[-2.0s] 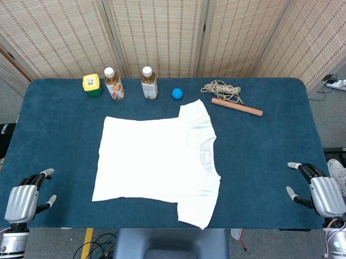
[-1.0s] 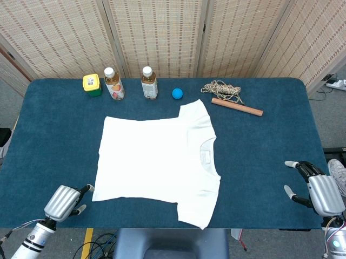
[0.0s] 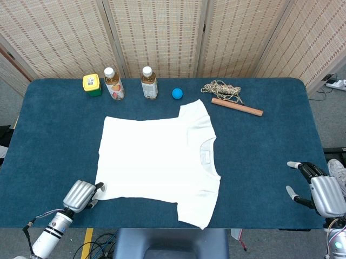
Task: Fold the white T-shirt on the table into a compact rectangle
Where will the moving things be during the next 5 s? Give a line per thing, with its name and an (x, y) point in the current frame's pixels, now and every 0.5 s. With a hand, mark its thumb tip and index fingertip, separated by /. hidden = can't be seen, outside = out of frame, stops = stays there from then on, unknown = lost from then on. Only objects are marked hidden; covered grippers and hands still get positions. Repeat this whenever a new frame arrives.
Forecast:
white T-shirt: (161, 161) (161, 161) (161, 161) (161, 161) (161, 161) (161, 161) (161, 161) (161, 161) (161, 161) (162, 162) (163, 171)
left robot hand: (97, 201)/(104, 189) (99, 197)/(104, 190) (101, 193)/(105, 190) (103, 194)/(106, 192) (102, 195)/(105, 193) (102, 195)/(105, 193) (101, 196)/(104, 193) (100, 196)/(103, 193) (100, 196)/(103, 193) (100, 199)/(103, 196) (94, 210)/(96, 206)
right robot hand: (287, 187)/(288, 163) (288, 187)/(289, 164) (281, 188)/(280, 167) (248, 194)/(241, 178) (227, 203)/(222, 192) (223, 203)/(218, 193) (218, 201)/(213, 191) (213, 197)/(209, 189) (212, 194)/(208, 189) (217, 194)/(213, 190) (229, 200)/(225, 197)

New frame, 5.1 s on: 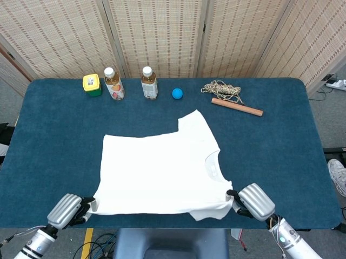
white T-shirt: (164, 174) (164, 193) (163, 204) (165, 191) (167, 186) (166, 184) stops
left robot hand: (92, 213)/(95, 209) (79, 233)/(82, 229) (74, 242)/(77, 238) (88, 213)/(90, 209) (102, 192)/(105, 188) (104, 182)/(108, 178) (102, 182)/(109, 168) (97, 183)/(106, 157) (93, 181)/(96, 150) (85, 184)/(86, 151) (79, 185)/(78, 152)
right robot hand: (232, 202)/(228, 199) (243, 223)/(239, 219) (246, 231)/(242, 228) (242, 212)/(238, 208) (238, 199)/(235, 195) (231, 189)/(228, 185) (225, 184)/(222, 179) (220, 180)/(217, 175) (217, 176)/(213, 170) (214, 174)/(207, 153) (222, 176)/(214, 148)

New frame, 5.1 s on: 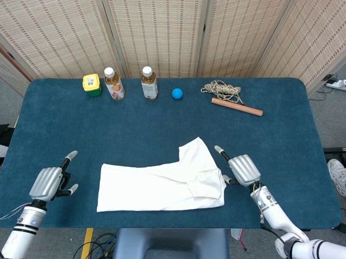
left robot hand: (77, 185)/(76, 152) (76, 186)/(75, 152) (72, 187)/(71, 153) (70, 187)/(68, 154) (69, 186)/(67, 153) (67, 186)/(64, 153) (65, 187)/(62, 153) (63, 187)/(60, 154) stops
right robot hand: (223, 176)/(215, 147) (220, 199)/(208, 180) (213, 195)/(205, 183) (209, 188)/(205, 183) (208, 183)/(205, 178) (204, 168)/(202, 163) (202, 155)/(198, 146) (201, 148)/(194, 129) (202, 144)/(196, 119) (204, 148)/(198, 129) (202, 149)/(197, 137)

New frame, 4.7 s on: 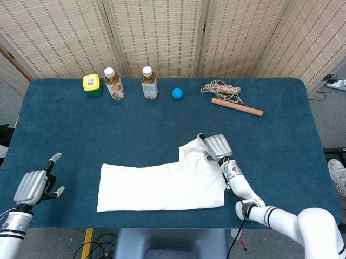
left robot hand: (64, 187)/(61, 154) (62, 188)/(58, 154) (62, 188)/(58, 154) (61, 188)/(57, 154) (60, 188)/(56, 154) (61, 188)/(57, 155) (61, 188)/(58, 154) (62, 187)/(58, 154) (63, 186)/(65, 154) (78, 186)/(88, 167) (96, 183)/(110, 175)
right robot hand: (204, 152)/(198, 137) (201, 148)/(197, 137) (201, 147)/(198, 140) (202, 149)/(199, 144) (205, 159)/(203, 155) (210, 176)/(207, 172) (214, 183)/(207, 175) (218, 191)/(208, 181) (222, 183)/(211, 172) (239, 169)/(228, 156) (249, 169)/(239, 155)

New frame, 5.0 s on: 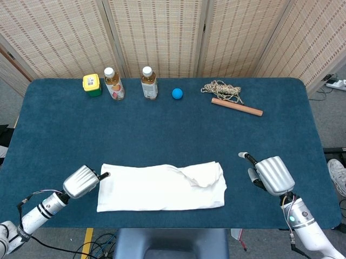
white T-shirt: (162, 187) (162, 187) (162, 187) (162, 187) (163, 187) (163, 187) (160, 187) (146, 186) (142, 186) (152, 186) (161, 186)
left robot hand: (96, 183)/(110, 175) (101, 185)/(113, 178) (102, 186)/(115, 179) (107, 188)/(119, 181) (112, 187)/(119, 184) (113, 187)/(118, 185) (106, 186)/(110, 184) (84, 181)/(88, 179) (84, 181)/(89, 178) (117, 181)/(121, 179) (142, 182)/(146, 179)
right robot hand: (249, 169)/(239, 155) (254, 169)/(245, 154) (255, 170)/(246, 155) (258, 170)/(249, 154) (259, 169)/(250, 154) (259, 169)/(251, 154) (258, 169)/(249, 154) (255, 167)/(245, 152) (258, 167)/(249, 152) (269, 169)/(260, 153) (276, 170)/(268, 153)

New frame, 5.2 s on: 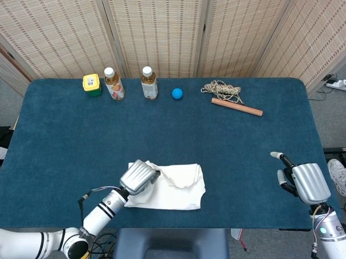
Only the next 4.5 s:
left robot hand: (152, 182)/(156, 179) (170, 185)/(174, 182) (181, 188)/(185, 185) (184, 194)/(192, 184) (186, 199)/(203, 172) (189, 195)/(209, 162) (186, 193)/(206, 163) (183, 200)/(203, 173) (192, 207)/(211, 182) (182, 197)/(199, 168)
right robot hand: (279, 171)/(271, 154) (285, 172)/(277, 154) (288, 172)/(281, 154) (291, 172)/(284, 155) (293, 172)/(285, 155) (292, 172)/(285, 155) (291, 171)/(284, 154) (290, 171)/(283, 154) (292, 172)/(285, 154) (295, 171)/(288, 153)

